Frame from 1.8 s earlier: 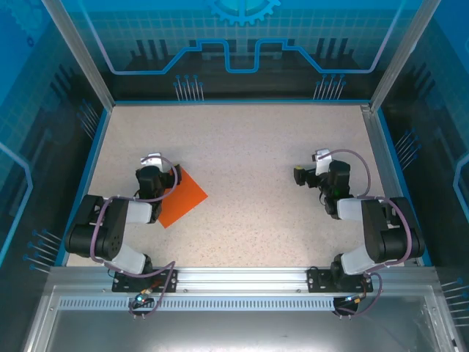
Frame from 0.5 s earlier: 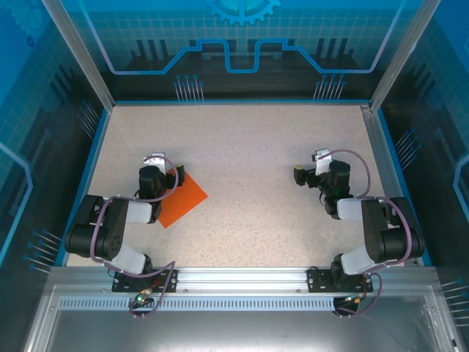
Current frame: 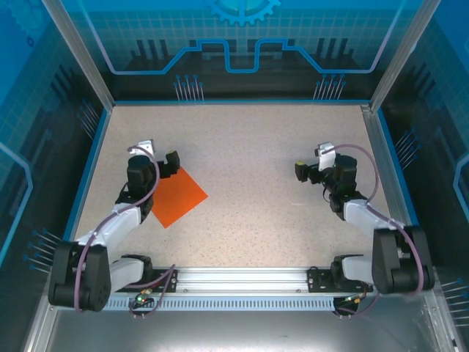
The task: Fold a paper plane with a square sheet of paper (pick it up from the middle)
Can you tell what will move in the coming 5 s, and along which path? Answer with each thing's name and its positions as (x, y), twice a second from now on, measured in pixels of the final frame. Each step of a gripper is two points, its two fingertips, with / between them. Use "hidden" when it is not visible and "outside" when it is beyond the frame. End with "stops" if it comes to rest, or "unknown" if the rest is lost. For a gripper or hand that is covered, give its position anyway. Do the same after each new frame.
orange square paper sheet: (171, 195) (171, 195) (171, 195) (191, 194) (211, 193) (214, 193) (223, 194) (250, 199) stops
robot's left gripper: (146, 157)/(171, 153) (170, 182)/(188, 171) (182, 190)/(200, 180) (216, 194)/(235, 188) (240, 186)/(258, 183) (208, 188)/(225, 180) (227, 191)/(244, 186) (257, 201)/(274, 200) (225, 188)/(244, 185) (204, 189)/(225, 184) (190, 192)/(211, 185)
robot's right gripper: (299, 163)/(323, 156) (297, 167)/(318, 170) (279, 181)/(299, 185) (286, 185)/(309, 190) (295, 178)/(318, 186) (276, 180)/(297, 186) (282, 188)/(305, 192) (289, 186)/(313, 191) (277, 187)/(298, 191) (248, 192)/(269, 190) (229, 215)/(251, 209)

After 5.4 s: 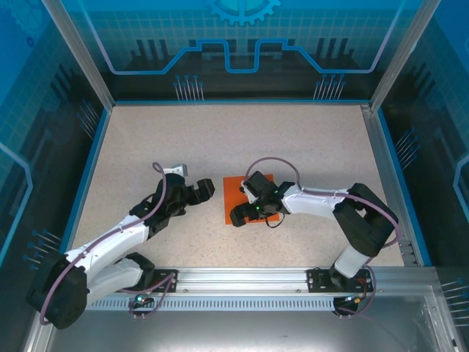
robot's right gripper: (236, 220)/(257, 212) (242, 217)/(263, 208) (233, 208)/(255, 201) (232, 206)/(255, 203) (232, 202)/(256, 203) (245, 190)/(270, 188) (241, 200)/(265, 192) (243, 206)/(266, 198) stops

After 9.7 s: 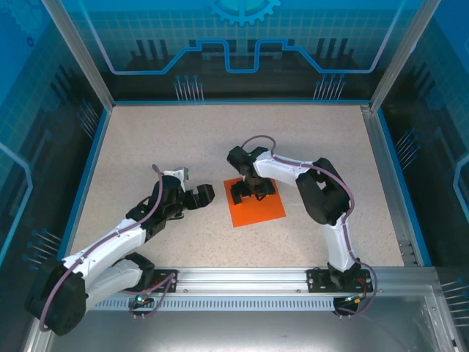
robot's right gripper: (241, 204)/(265, 198) (242, 204)/(261, 200) (243, 202)/(258, 198) (237, 200)/(261, 193) (239, 201)/(262, 196) (243, 199)/(259, 196) (240, 195)/(249, 194) (234, 191)/(256, 187) (236, 204)/(259, 196) (237, 205)/(258, 198) (243, 202)/(253, 199)

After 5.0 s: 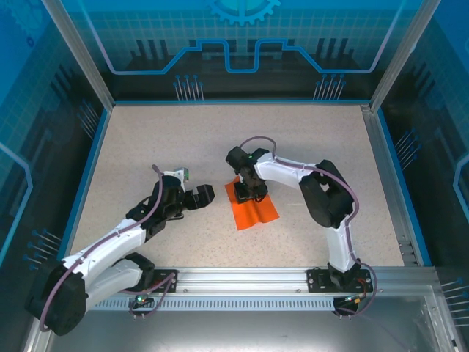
orange square paper sheet: (250, 200) (244, 192) (252, 198) (256, 201) stops
robot's left gripper: (190, 194)/(211, 190) (189, 195)/(210, 191) (195, 192)/(215, 188) (207, 193)/(225, 188) (210, 191)/(228, 186) (215, 188)/(232, 183) (227, 196)/(239, 192) (229, 195)/(241, 192) (229, 196)/(241, 192) (230, 196)/(241, 192) (237, 196)/(240, 195)
robot's right gripper: (243, 201)/(253, 199) (240, 190)/(247, 189) (251, 190)/(257, 192) (258, 199)/(268, 203) (257, 199)/(269, 202) (257, 199)/(269, 202) (259, 197)/(273, 199) (259, 200)/(275, 202) stops

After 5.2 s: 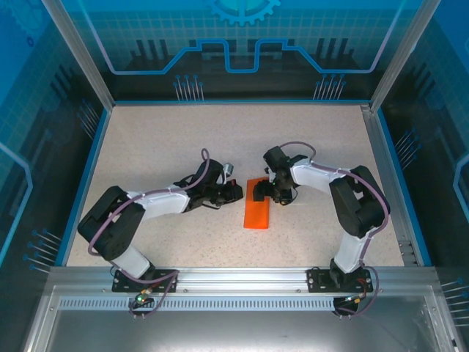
robot's left gripper: (243, 195)/(243, 195) (249, 198)/(249, 198) (250, 200)/(250, 200) (249, 204)/(249, 204) stops
robot's right gripper: (258, 201)/(277, 202) (259, 201)/(277, 202) (259, 201)/(277, 202) (258, 201)/(277, 202) (258, 197)/(277, 198) (257, 193)/(258, 194) (263, 204)/(266, 205) (266, 205)/(268, 206) (262, 211)/(265, 212) (262, 211)/(265, 212) (264, 216)/(268, 217)

